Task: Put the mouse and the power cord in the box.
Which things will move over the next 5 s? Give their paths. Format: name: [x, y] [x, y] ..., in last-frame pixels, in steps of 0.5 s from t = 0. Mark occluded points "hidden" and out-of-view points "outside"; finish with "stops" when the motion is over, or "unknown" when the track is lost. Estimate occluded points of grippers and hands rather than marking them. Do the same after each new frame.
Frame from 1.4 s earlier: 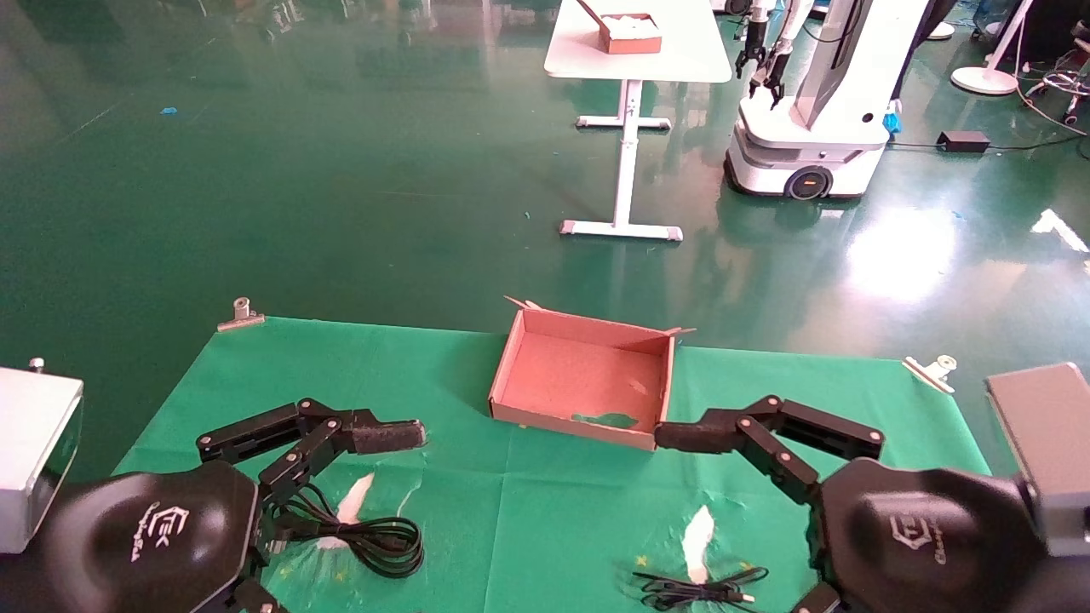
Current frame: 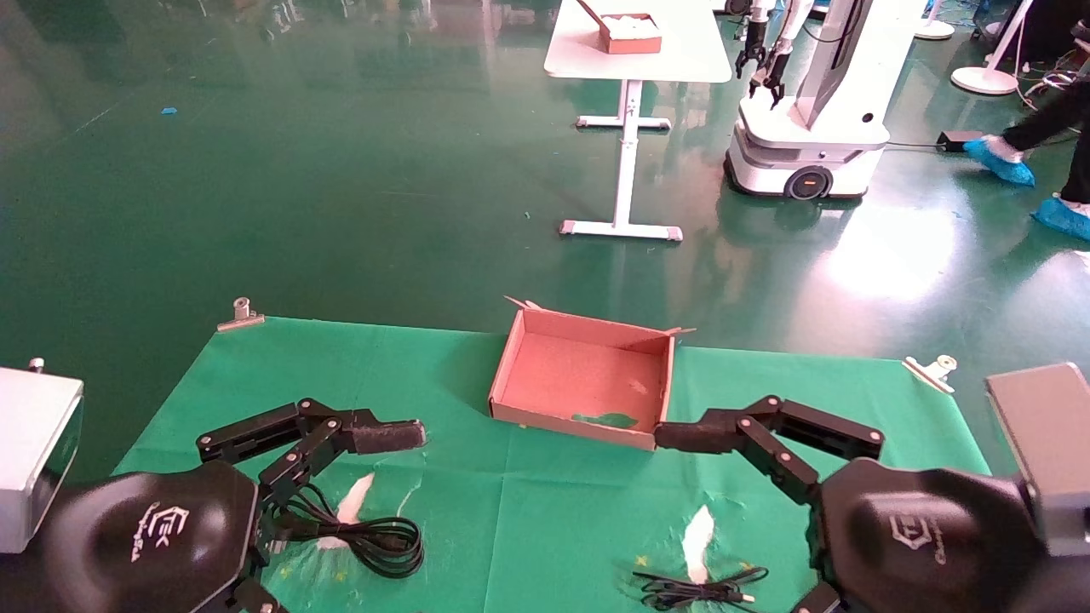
black coiled power cord: [349, 538] [349, 538] [349, 538] [349, 538] [349, 538] [349, 538] [351, 539] [356, 536] [356, 516] [363, 435] [385, 265]
black wired mouse: [855, 604] [855, 604] [855, 604] [855, 604] [855, 604] [855, 604] [855, 604] [855, 603] [849, 587] [794, 538] [667, 443]
robot's left gripper: [373, 510] [386, 538] [378, 551] [365, 517] [346, 515] [337, 521] [341, 520] [344, 521] [344, 519] [379, 403] [414, 183]
robot's right gripper: [706, 511] [709, 523] [741, 555] [730, 563] [715, 569] [715, 573] [711, 573] [707, 574] [706, 563] [732, 419] [631, 306]

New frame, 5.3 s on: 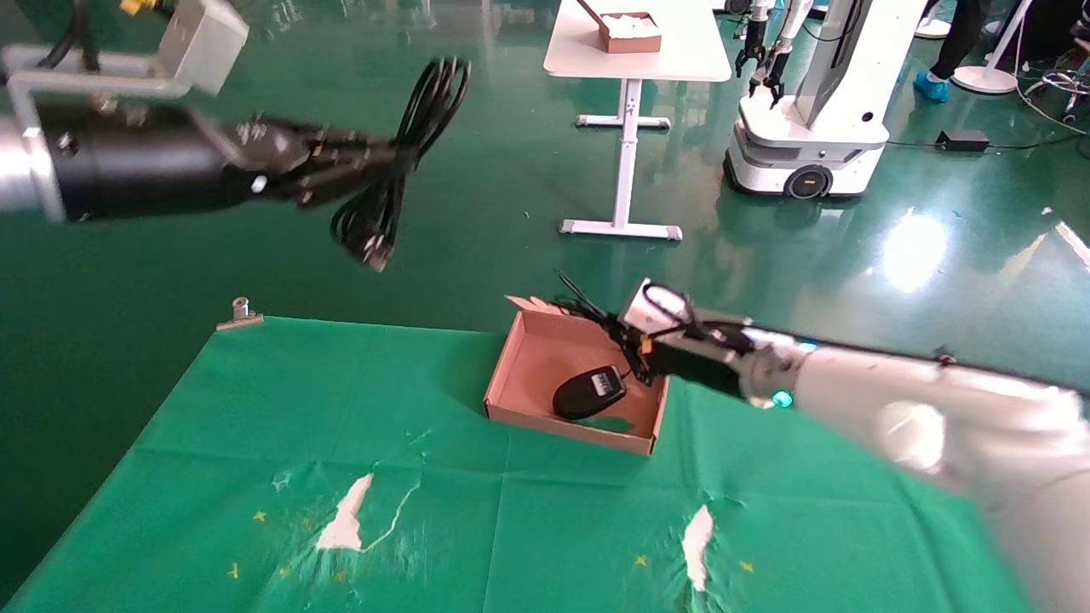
black coiled power cord: [399, 163] [437, 292] [475, 365] [514, 352] [552, 340] [557, 352] [529, 384] stops
robot's left gripper: [394, 189] [411, 296] [485, 341] [551, 314] [564, 301] [572, 336] [568, 388] [527, 415] [445, 455] [364, 516] [368, 514]
robot's right gripper: [604, 326] [601, 336] [632, 272] [708, 180] [729, 158] [732, 173] [736, 222] [730, 296] [716, 409] [705, 527] [706, 522]

